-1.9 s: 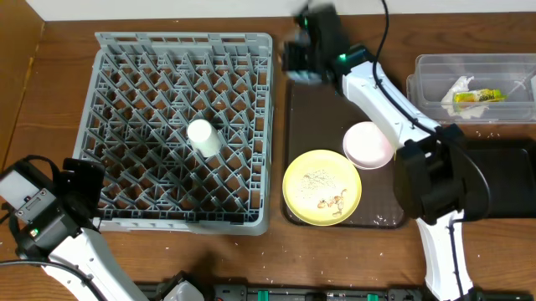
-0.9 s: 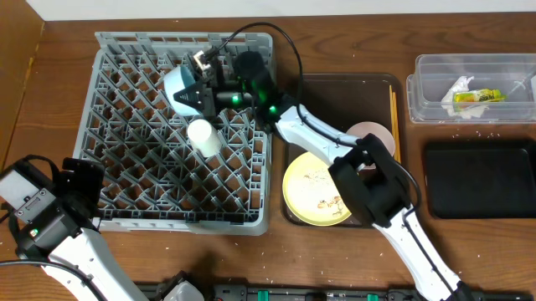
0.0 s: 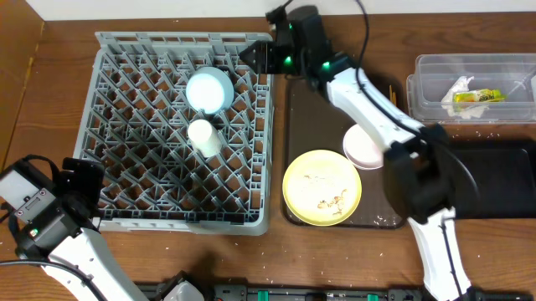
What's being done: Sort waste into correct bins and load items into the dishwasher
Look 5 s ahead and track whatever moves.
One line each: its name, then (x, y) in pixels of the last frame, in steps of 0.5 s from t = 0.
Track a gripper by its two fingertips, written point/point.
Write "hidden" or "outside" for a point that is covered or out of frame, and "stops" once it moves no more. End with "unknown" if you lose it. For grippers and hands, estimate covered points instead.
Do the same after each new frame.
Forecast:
right gripper: (240, 55)/(250, 61) (216, 78)/(227, 84) (206, 94)/(215, 98) (213, 100)/(220, 101) (212, 103)/(219, 102) (211, 106)/(219, 103) (213, 100)/(221, 97) (233, 77)/(243, 75) (304, 75)/(322, 74) (334, 113)/(353, 113) (338, 132)/(353, 131)

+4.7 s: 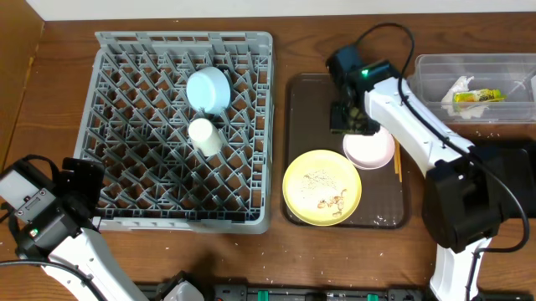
pale pink bowl: (368, 145) (369, 143) (358, 130) (296, 89) (244, 126) (191, 163) (178, 176) (191, 173) (199, 172) (198, 173) (203, 172)
right gripper: (337, 128)/(355, 128) (339, 134)/(352, 133) (332, 127)/(340, 127) (280, 87)/(287, 87) (231, 124)/(238, 125) (183, 161)/(189, 164) (175, 159)/(182, 163) (194, 131)/(204, 137) (202, 131)/(214, 137) (196, 173)/(206, 178) (194, 181)/(204, 184)

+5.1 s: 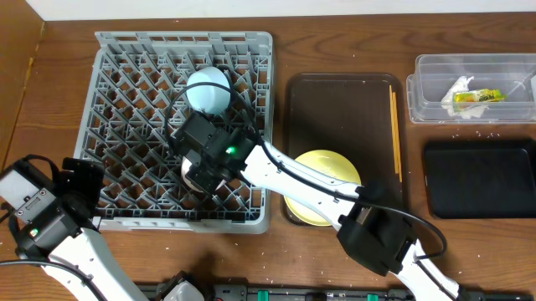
wooden chopstick: (393, 130) (393, 130) (393, 130) (393, 130) (393, 130) (393, 130) (390, 130) (384, 130) (362, 115) (329, 91) (295, 77)
right gripper: (194, 181)/(204, 184) (202, 149)/(211, 152) (208, 133)/(217, 134) (278, 95)/(292, 97) (372, 71)/(393, 73) (379, 107)/(398, 108) (383, 120)/(397, 120) (381, 125)/(388, 125) (360, 113)/(365, 114) (327, 90)/(332, 91) (294, 74)/(300, 75)

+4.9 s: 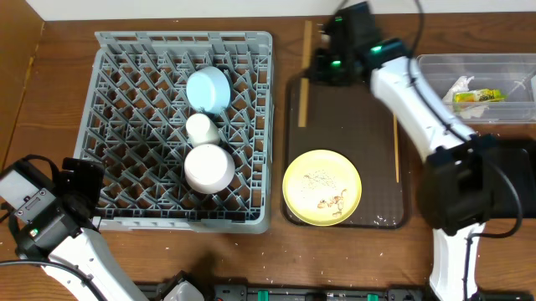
wooden chopstick: (305, 74) (284, 91) (268, 110) (264, 115) stops
wooden chopstick: (395, 137) (395, 137) (395, 137) (395, 137) (395, 137) (387, 137) (335, 89) (259, 82) (251, 106) (243, 131) (243, 132)
right gripper: (302, 74)/(308, 74) (290, 79)/(300, 81) (285, 87)/(298, 88) (352, 91)/(370, 92) (381, 124)/(399, 125) (384, 131)/(389, 131) (333, 82)/(338, 83) (261, 79)/(267, 80) (287, 85)/(297, 86) (313, 91)/(327, 92) (338, 130)/(349, 130)

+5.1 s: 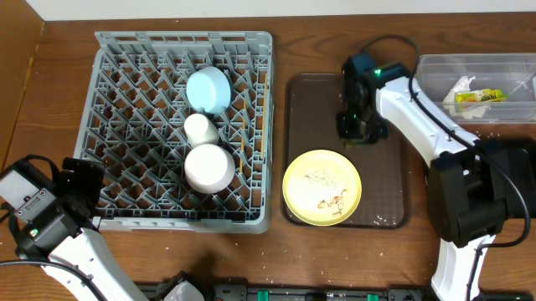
yellow plate: (322, 187) (322, 187) (322, 187) (338, 166) (349, 155) (349, 155) (349, 155) (347, 154) (344, 153) (348, 149) (352, 135)
rice and food scraps: (325, 191) (325, 191) (325, 191) (341, 171) (352, 161) (352, 161) (352, 161) (349, 161) (345, 161) (347, 158) (353, 143)
right gripper: (345, 141)/(355, 140) (340, 161)/(352, 154) (343, 161)/(348, 157) (355, 146)/(362, 142) (372, 114)/(387, 110) (349, 142)/(361, 136) (326, 170)/(335, 161) (314, 181)/(321, 172) (310, 181)/(316, 174) (311, 176)/(317, 170) (314, 157)/(319, 152)

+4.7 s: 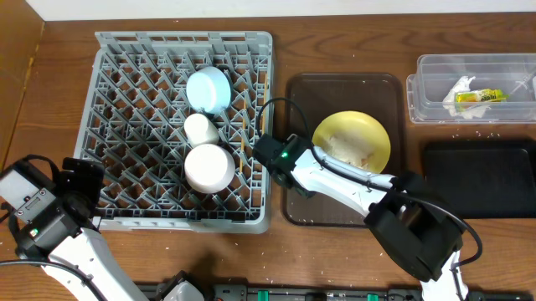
yellow plate: (351, 147) (353, 126) (389, 128) (425, 129) (461, 130) (467, 144) (466, 153) (473, 153) (482, 154) stops
rice and food scraps: (349, 156) (356, 134) (391, 137) (427, 140) (462, 144) (470, 162) (470, 173) (477, 183) (477, 186) stops
right gripper: (313, 172)/(318, 166) (315, 147)/(320, 142) (352, 134)/(358, 129) (390, 120)/(395, 116) (427, 107)/(433, 103) (443, 116)/(449, 113) (456, 122)/(461, 119) (466, 119)/(471, 116) (487, 120)/(491, 116) (492, 117)/(495, 113) (496, 116)/(499, 112)

